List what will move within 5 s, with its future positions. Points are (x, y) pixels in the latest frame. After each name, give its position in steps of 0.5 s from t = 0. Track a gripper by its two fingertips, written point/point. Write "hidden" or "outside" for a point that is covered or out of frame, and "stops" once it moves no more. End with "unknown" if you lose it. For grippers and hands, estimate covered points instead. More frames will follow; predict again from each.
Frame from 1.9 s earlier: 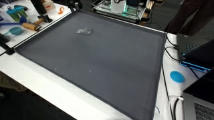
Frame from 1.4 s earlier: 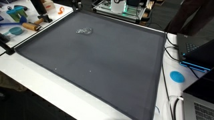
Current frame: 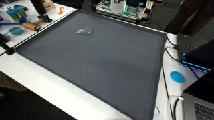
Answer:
gripper: (82, 3)/(93, 10) (80, 5)/(92, 12) (78, 7)/(91, 15) (78, 7)/(90, 15) (81, 17)/(89, 24) (84, 20)/(89, 28) (85, 23)/(89, 30) (86, 26)/(89, 32) (87, 29)/(88, 32) (87, 30)/(87, 31) (87, 30)/(87, 31)

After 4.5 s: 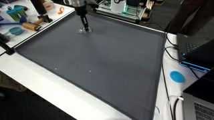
gripper: (87, 30)/(87, 31) (87, 30)/(87, 31) (86, 29)/(88, 32) (85, 26)/(88, 32) (84, 22)/(89, 29) (84, 14)/(91, 22) (86, 10)/(96, 20) (88, 11)/(97, 22) (88, 13)/(98, 24) (87, 13)/(97, 25) (82, 12)/(93, 23)

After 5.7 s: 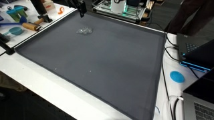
gripper: (71, 7)/(82, 16) (70, 6)/(79, 11) (71, 7)/(79, 9) (74, 9)/(82, 8) (76, 12)/(83, 9) (75, 13)/(82, 10) (74, 14)/(82, 11) (75, 15)/(83, 12) (76, 15)/(84, 14) (76, 15)/(86, 15) (76, 12)/(86, 13)

